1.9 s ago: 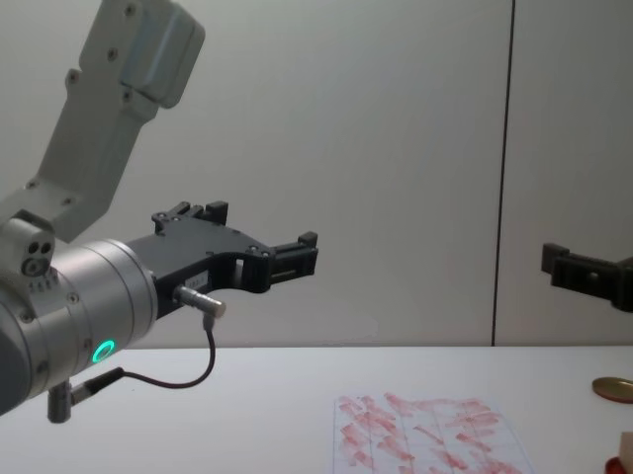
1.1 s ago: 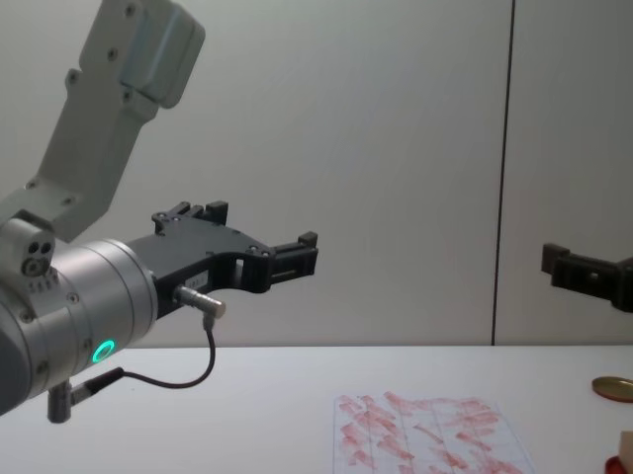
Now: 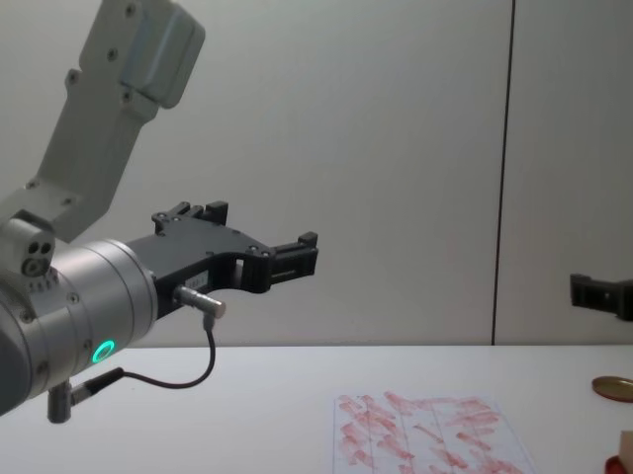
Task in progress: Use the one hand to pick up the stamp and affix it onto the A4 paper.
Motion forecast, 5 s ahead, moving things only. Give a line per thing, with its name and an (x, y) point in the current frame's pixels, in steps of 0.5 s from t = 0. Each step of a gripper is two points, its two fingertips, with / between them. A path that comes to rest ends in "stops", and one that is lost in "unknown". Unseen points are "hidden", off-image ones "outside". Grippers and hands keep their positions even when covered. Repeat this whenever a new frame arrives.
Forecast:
wooden stamp: (631, 453) (631, 453) (631, 453) (631, 453) (631, 453) (631, 453) (631, 452) (631, 443) (619, 380) (578, 307) (513, 348)
robot's right gripper: (573, 286)/outside (604, 330)/outside (608, 368)/outside (600, 403)/outside (607, 437)/outside (631, 458)/outside outside outside (628, 382)/outside (571, 303)/(591, 304) (503, 344)/(522, 342)

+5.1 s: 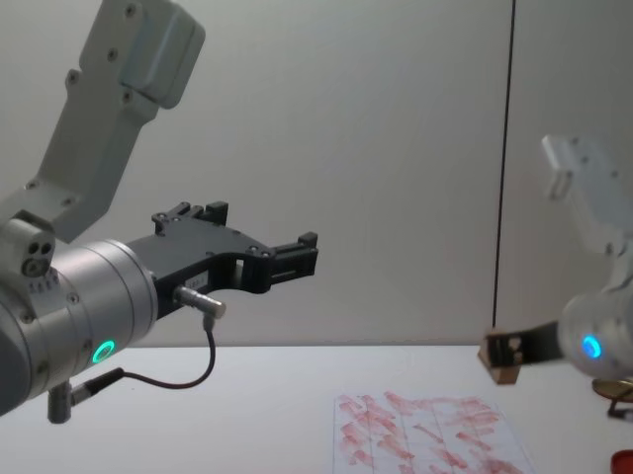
wooden stamp: (500, 356) (469, 418) (450, 450) (442, 455) (437, 453) (437, 432) (442, 381) (474, 355) (546, 366) (595, 401) (622, 433)
red-marked paper sheet: (431, 449) (431, 449) (431, 449) (426, 449) (423, 449) (420, 448) stops
robot's right gripper: (492, 360)/(511, 358) (463, 417)/(482, 414) (442, 446)/(459, 443) (431, 459)/(448, 456) (427, 468)/(444, 466) (420, 459)/(438, 459) (418, 394)/(435, 396) (457, 340)/(475, 343) (544, 360)/(563, 362) (589, 411)/(609, 413) (618, 444)/outside

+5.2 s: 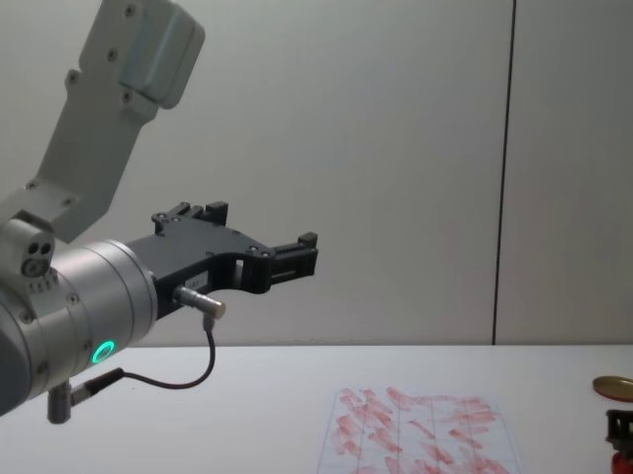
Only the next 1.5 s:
robot's right gripper: (629, 449)/outside (620, 442)/outside (591, 387)/outside (594, 320)/outside

